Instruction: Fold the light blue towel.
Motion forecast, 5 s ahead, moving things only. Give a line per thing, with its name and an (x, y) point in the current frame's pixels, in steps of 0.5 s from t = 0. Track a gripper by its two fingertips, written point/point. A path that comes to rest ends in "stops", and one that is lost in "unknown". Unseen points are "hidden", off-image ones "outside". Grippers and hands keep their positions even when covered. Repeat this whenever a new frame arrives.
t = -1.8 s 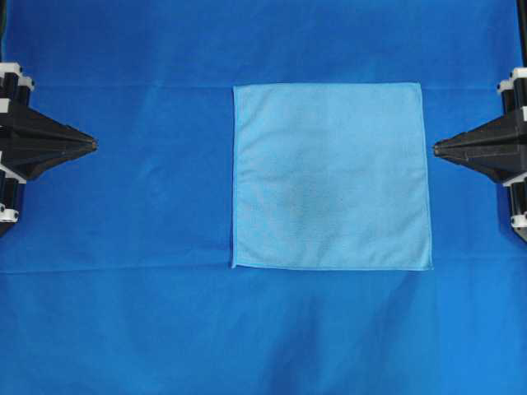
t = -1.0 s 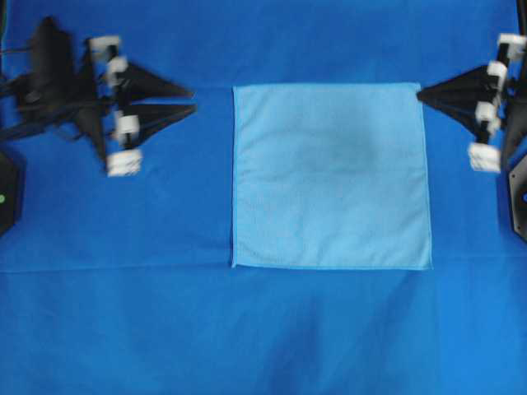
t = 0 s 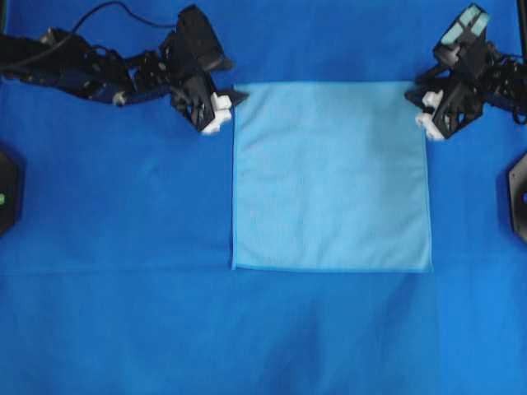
light blue towel: (331, 176) (331, 175) (331, 172) (331, 179) (331, 201) (331, 218) (330, 224) stops
robot's left gripper: (235, 61)/(253, 98) (248, 90)/(250, 97) (247, 82)/(249, 88) (248, 90)/(250, 97) (250, 174)/(250, 182) (244, 242)/(243, 250) (243, 247)/(241, 255) (248, 226)/(240, 264) (252, 172)/(250, 210) (252, 159)/(252, 194) (247, 176)/(247, 188)
robot's right gripper: (401, 102)/(423, 73) (408, 94)/(416, 84) (414, 82)/(422, 71) (420, 96)/(428, 85) (423, 172)/(428, 160) (430, 244)/(433, 231) (421, 261)/(424, 248) (419, 276)/(427, 231) (418, 204)/(433, 160) (406, 204)/(422, 163) (410, 192)/(416, 177)

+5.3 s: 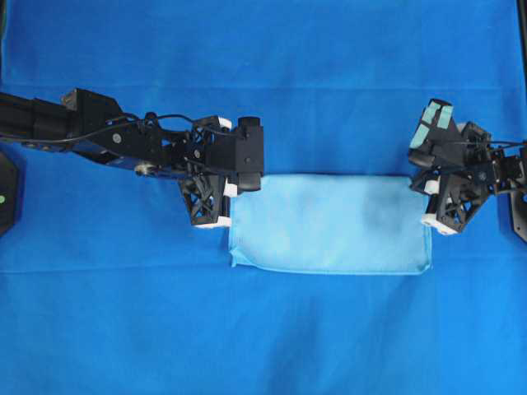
light blue towel: (330, 224) (339, 195) (347, 166) (367, 154) (365, 156) (384, 158) (410, 160) (357, 165) (329, 167) (321, 167) (315, 169)
robot's left gripper: (251, 179)/(251, 186) (255, 163)/(255, 170) (258, 152)/(258, 160) (301, 195)/(301, 203) (373, 235)/(372, 244) (424, 241)/(423, 250) (436, 248)/(436, 256) (333, 246)/(333, 253) (308, 248)/(308, 255) (301, 230)/(299, 284) (257, 202)/(253, 259)
robot's right gripper: (409, 193)/(414, 180) (426, 166)/(432, 152) (443, 146)/(450, 131) (436, 74)/(447, 61) (385, 43)/(395, 29) (409, 38)/(421, 25) (401, 54)/(411, 40) (322, 61)/(331, 48) (300, 73)/(308, 59) (290, 90)/(312, 49) (325, 92)/(346, 47)

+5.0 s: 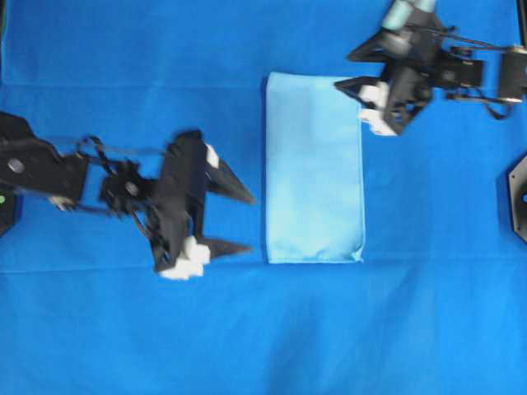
light blue towel: (315, 169) (315, 169) (315, 169) (314, 168) (313, 167) (313, 168) (315, 171) (317, 175) (318, 189) (317, 197) (317, 197)
robot's left gripper: (256, 200)/(252, 257) (214, 133)/(215, 191) (231, 115)/(236, 171) (267, 62)/(284, 106) (272, 61)/(288, 96) (282, 80)/(285, 86) (291, 63)/(293, 70) (291, 85)/(293, 93) (288, 170)/(288, 178) (280, 211)/(279, 219) (284, 207)/(279, 242)
robot's right gripper: (327, 94)/(348, 48) (383, 144)/(394, 93) (380, 122)/(396, 75) (350, 90)/(370, 51) (340, 97)/(358, 62) (344, 89)/(350, 76) (356, 66)/(364, 52) (356, 87)/(363, 72) (363, 161)/(369, 146) (361, 201)/(366, 186) (352, 229)/(362, 191)

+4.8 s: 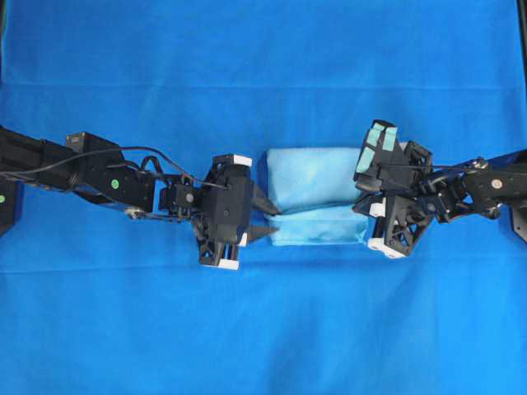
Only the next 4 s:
robot's left gripper: (282, 211)/(280, 231) (284, 207)/(279, 243) (233, 188)/(226, 230) (122, 159)/(115, 205) (76, 161)/(68, 204) (77, 157)/(70, 199) stops
robot's right gripper: (355, 214)/(360, 198) (355, 233)/(365, 189) (382, 203)/(392, 152) (434, 174)/(443, 118) (445, 183)/(452, 131) stops

